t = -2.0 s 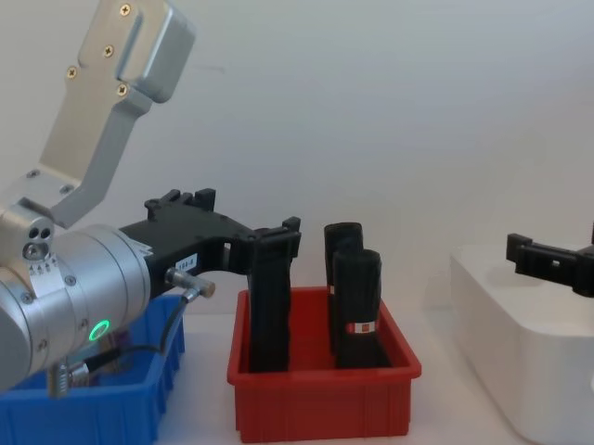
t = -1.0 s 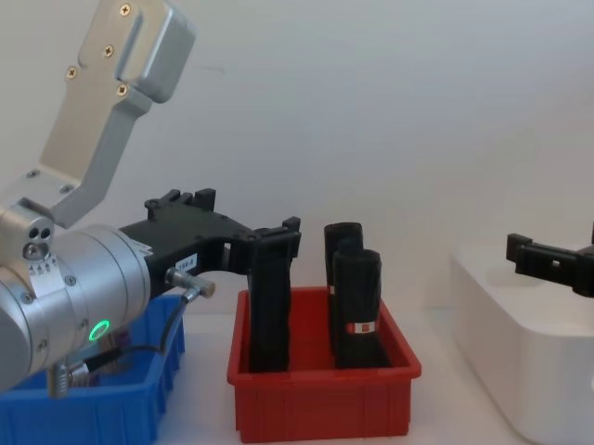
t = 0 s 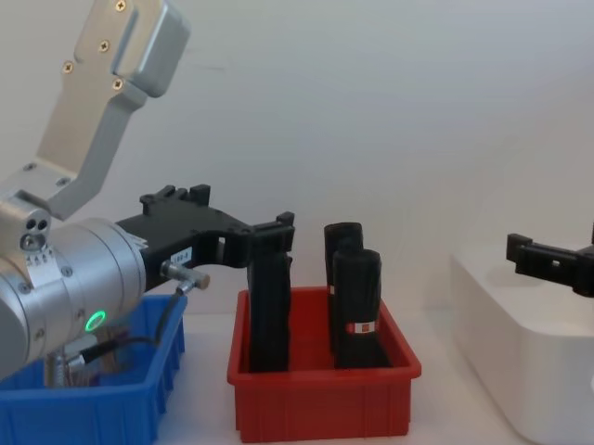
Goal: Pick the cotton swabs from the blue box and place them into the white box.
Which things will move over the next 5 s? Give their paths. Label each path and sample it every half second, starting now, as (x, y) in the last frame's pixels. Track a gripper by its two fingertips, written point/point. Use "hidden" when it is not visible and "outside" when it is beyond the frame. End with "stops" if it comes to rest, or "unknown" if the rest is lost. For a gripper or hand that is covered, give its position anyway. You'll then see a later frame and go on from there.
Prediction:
toothpick jar with light blue lid: (72, 371) (72, 371) (72, 371) (72, 371) (72, 371) (72, 370) (70, 369) (78, 357) (123, 301) (167, 245) (214, 205)
left gripper: (289, 230)/(203, 197) (248, 233)/(168, 207) (200, 255)/(121, 237) (154, 286)/(77, 271) (115, 320)/(40, 307) (105, 333)/(41, 321) (102, 339)/(52, 330) (108, 333)/(71, 326) (153, 273)/(120, 266) (198, 214)/(169, 207) (246, 171)/(218, 165)

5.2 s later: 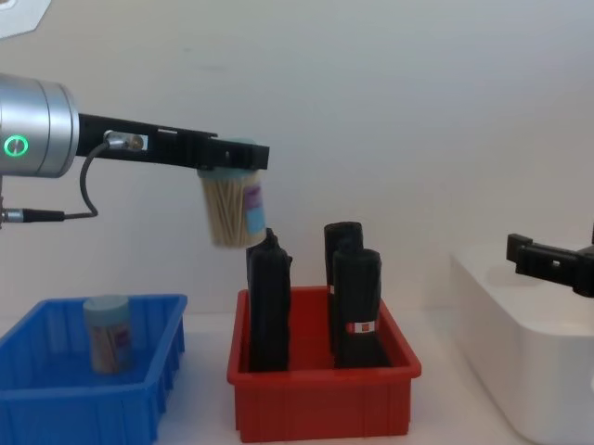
toothpick jar with light blue lid: (233, 193) (249, 185) (253, 183) (254, 182) (254, 182) (254, 182) (254, 182) (254, 188) (252, 198) (257, 206) (291, 202)
left gripper: (266, 158)/(238, 152) (282, 147)/(254, 142) (288, 144)/(260, 139) (288, 143)/(260, 139) (289, 142)/(261, 138) (290, 142)/(261, 138) (290, 142)/(261, 138) (291, 142)/(253, 135) (295, 143)/(241, 131) (297, 144)/(231, 127) (297, 144)/(231, 127)
right gripper: (512, 248)/(592, 235) (510, 248)/(592, 233) (454, 233)/(536, 210) (384, 236)/(460, 206) (315, 239)/(384, 203) (265, 243)/(332, 202) (234, 240)/(300, 200) (220, 232)/(279, 197) (217, 226)/(263, 197) (219, 220)/(256, 197) (254, 217)/(291, 194)

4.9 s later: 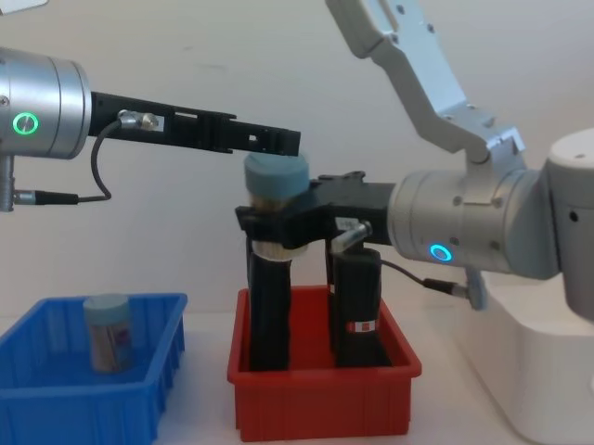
toothpick jar with light blue lid: (278, 206) (358, 190) (465, 187) (549, 212) (587, 256) hidden hidden hidden hidden hidden hidden
left gripper: (297, 144)/(231, 127) (297, 144)/(231, 127) (297, 144)/(231, 127) (297, 144)/(231, 127) (297, 144)/(231, 127) (297, 144)/(231, 128) (298, 145)/(231, 129) (296, 165)/(227, 149) (294, 201)/(220, 176) (294, 230)/(212, 197) (294, 235)/(209, 200)
right gripper: (240, 220)/(278, 197) (321, 205)/(359, 184) (427, 199)/(468, 182) (512, 218)/(554, 203) (552, 254)/(587, 242) (559, 261)/(592, 249) (557, 261)/(592, 249) (552, 261)/(592, 248) (537, 259)/(592, 245) (521, 254)/(592, 240) (514, 249)/(592, 235)

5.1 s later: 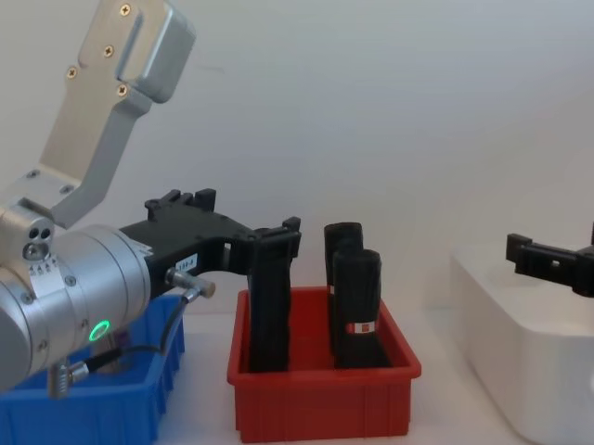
black bag roll with red and white label: (357, 321) (357, 321) (357, 321) (357, 321) (357, 321) (357, 321) (357, 321) (357, 319) (363, 305) (383, 267) (434, 231)
right gripper: (512, 248)/(592, 235) (505, 251)/(587, 236) (488, 258)/(569, 241) (442, 261)/(513, 243) (394, 267)/(457, 248) (354, 283)/(413, 265) (335, 301)/(388, 282) (333, 303)/(368, 287) (339, 287)/(362, 273) (360, 242)/(385, 230) (412, 200)/(440, 191)

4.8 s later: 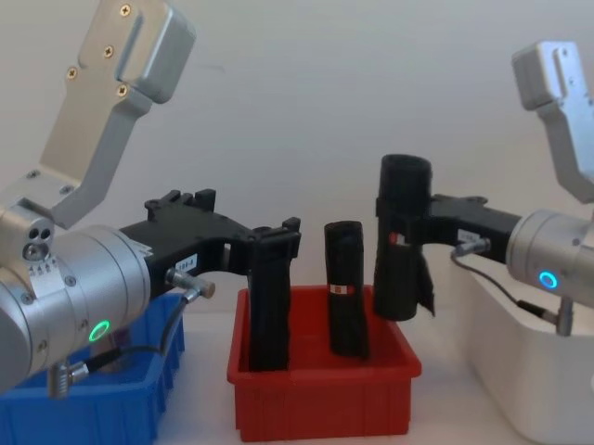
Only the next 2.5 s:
black bag roll with red and white label: (402, 238) (483, 220) (555, 212) (583, 253) (590, 324) (592, 352)
right gripper: (380, 209)/(406, 198) (460, 188)/(491, 179) (532, 178)/(566, 170) (558, 194)/(592, 185) (555, 202)/(592, 193) (555, 205)/(592, 195)

